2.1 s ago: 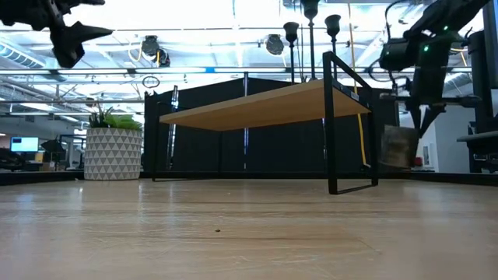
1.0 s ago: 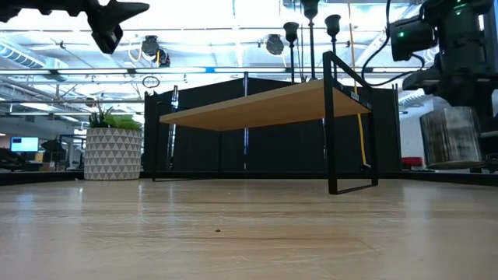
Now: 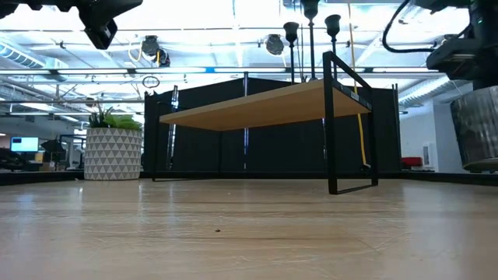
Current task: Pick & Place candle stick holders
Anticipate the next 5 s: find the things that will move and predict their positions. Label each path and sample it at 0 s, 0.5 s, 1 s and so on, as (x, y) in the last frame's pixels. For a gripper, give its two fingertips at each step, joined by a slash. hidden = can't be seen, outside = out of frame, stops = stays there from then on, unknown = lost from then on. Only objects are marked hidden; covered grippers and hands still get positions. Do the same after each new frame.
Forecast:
short gray cylindrical candle holder: (484, 129) (487, 139) (476, 118) (461, 104) (360, 45) (299, 16) (301, 9) (317, 7) (328, 5) hidden hidden
robot's left gripper: (141, 1)/outside (141, 1)/outside (149, 12)/outside outside outside outside outside outside outside outside outside
robot's right gripper: outside outside outside (496, 145)/(496, 145) (383, 64)/(383, 64) (319, 22)/(319, 22) (333, 12)/(333, 12) (329, 2)/(329, 2) outside outside outside

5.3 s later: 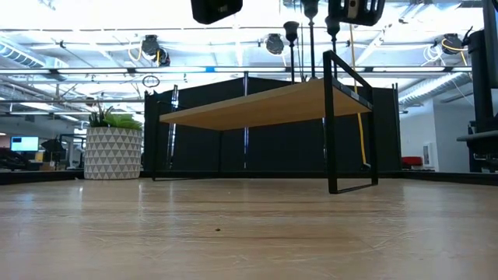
short gray cylindrical candle holder: hidden hidden hidden hidden hidden hidden hidden hidden (222, 53) (224, 78) (225, 93)
robot's left gripper: outside outside outside outside outside outside outside (214, 30)/(239, 22) (224, 51)/(244, 42) (228, 77)/(246, 69) (229, 96)/(247, 90)

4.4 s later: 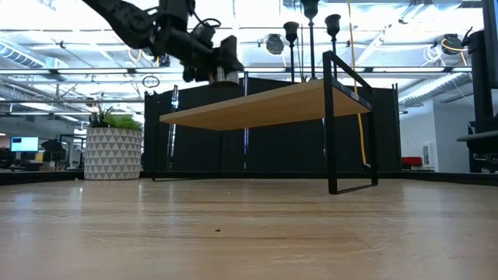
short gray cylindrical candle holder: (224, 75) (226, 92) (225, 98) stops
robot's left gripper: (225, 73)/(243, 65) (228, 94)/(247, 88) (225, 101)/(244, 97) (224, 106)/(243, 103) (223, 106)/(243, 102) (224, 102)/(246, 97) (219, 81)/(241, 74) (216, 41)/(235, 24) (200, 17)/outside outside outside

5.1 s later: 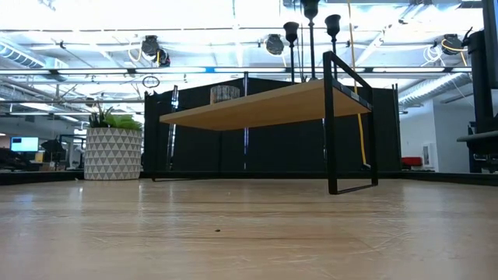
tall gray cylindrical candle holder: hidden hidden hidden hidden hidden hidden hidden hidden (455, 16) (372, 9) (316, 7)
robot's left gripper: outside outside outside outside outside outside outside outside (198, 1)/outside (236, 4)/outside outside
robot's right gripper: outside outside outside outside outside outside outside outside outside (381, 8)/(381, 8) (326, 6)/(326, 6)

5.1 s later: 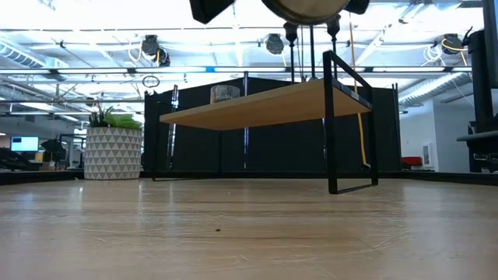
tall gray cylindrical candle holder: (307, 6) (325, 9) (295, 6) (267, 5) (216, 10) (193, 6) (177, 14) (186, 41) (203, 67) (202, 84) (198, 89)
robot's left gripper: (287, 3)/outside (330, 11)/outside (329, 17)/outside (329, 6)/outside (281, 40)/outside (219, 1)/outside outside (174, 45)/(202, 45) (205, 63)/(230, 59) (203, 80)/(226, 74) (198, 89)/(220, 84)
robot's right gripper: (325, 2)/(325, 2) (319, 1)/(319, 1) outside outside outside outside outside outside outside outside outside

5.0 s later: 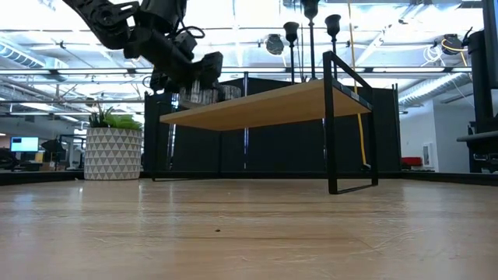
robot's left gripper: (198, 89)/(220, 84) (194, 94)/(217, 91) (193, 95)/(217, 93) (190, 79)/(214, 77) (186, 35)/(208, 26) (176, 47)/(195, 32) (154, 58)/(169, 18) outside/(7, 17) outside outside outside
robot's right gripper: outside outside outside outside outside outside outside outside outside (410, 1)/(410, 2) (400, 8)/(400, 8)

